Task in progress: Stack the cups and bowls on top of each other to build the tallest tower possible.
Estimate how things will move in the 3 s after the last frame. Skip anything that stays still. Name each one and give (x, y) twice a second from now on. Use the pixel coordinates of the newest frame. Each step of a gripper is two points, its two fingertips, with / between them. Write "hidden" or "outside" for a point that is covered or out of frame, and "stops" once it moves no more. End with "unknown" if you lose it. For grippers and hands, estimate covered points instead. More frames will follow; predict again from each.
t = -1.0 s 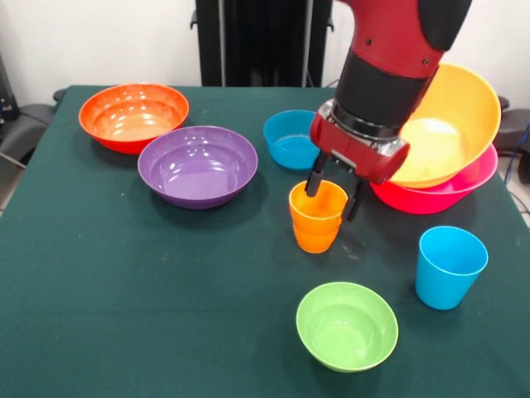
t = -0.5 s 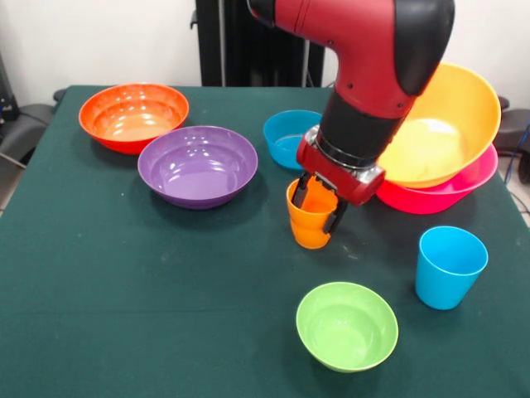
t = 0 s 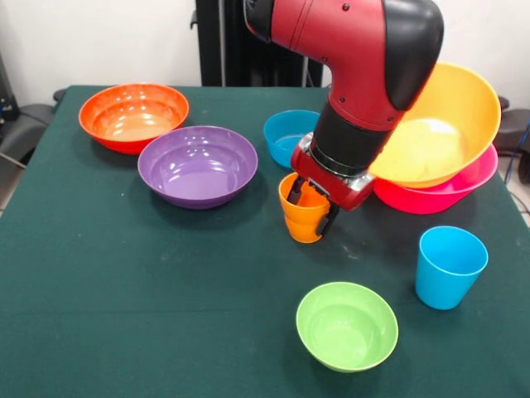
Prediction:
orange plastic cup: (305, 206) (301, 206) (275, 204) (247, 209) (243, 211) stops
gripper: (316, 234)/(293, 215) (311, 233)/(289, 214) (293, 248)/(271, 229) (266, 258)/(245, 238) (264, 261)/(243, 241) (264, 262)/(243, 242) (249, 250)/(246, 248)

